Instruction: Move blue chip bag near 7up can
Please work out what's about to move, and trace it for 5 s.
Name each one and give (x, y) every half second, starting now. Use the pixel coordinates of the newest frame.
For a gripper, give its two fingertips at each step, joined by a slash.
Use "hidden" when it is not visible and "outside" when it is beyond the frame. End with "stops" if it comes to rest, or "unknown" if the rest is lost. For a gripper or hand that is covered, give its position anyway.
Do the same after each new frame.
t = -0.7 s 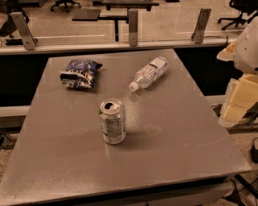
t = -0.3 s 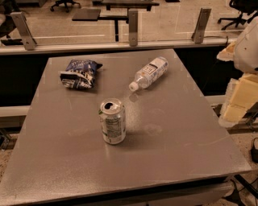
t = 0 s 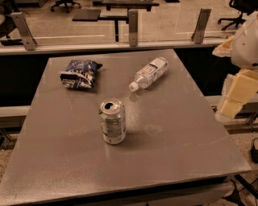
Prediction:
blue chip bag: (80, 74) (80, 74) (80, 74) (80, 74) (80, 74) (80, 74) (80, 74) (80, 74) (80, 74) (77, 74) (74, 74)
robot gripper: (222, 119)/(213, 53) (203, 106)/(194, 44) (178, 93)/(170, 36) (151, 84)/(145, 32) (130, 81)/(125, 35) (112, 82)/(112, 43) (96, 84)/(101, 47) (83, 88)/(91, 52) (79, 91)/(87, 57) (79, 91)/(82, 71) (83, 86)/(83, 80)

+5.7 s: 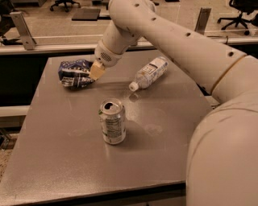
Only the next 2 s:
blue chip bag: (77, 74) (83, 82) (85, 94) (87, 103) (91, 107)
robot gripper: (92, 79)/(91, 76) (102, 85)/(100, 81) (110, 95)/(107, 92) (116, 103)/(112, 99) (123, 107)/(119, 103)

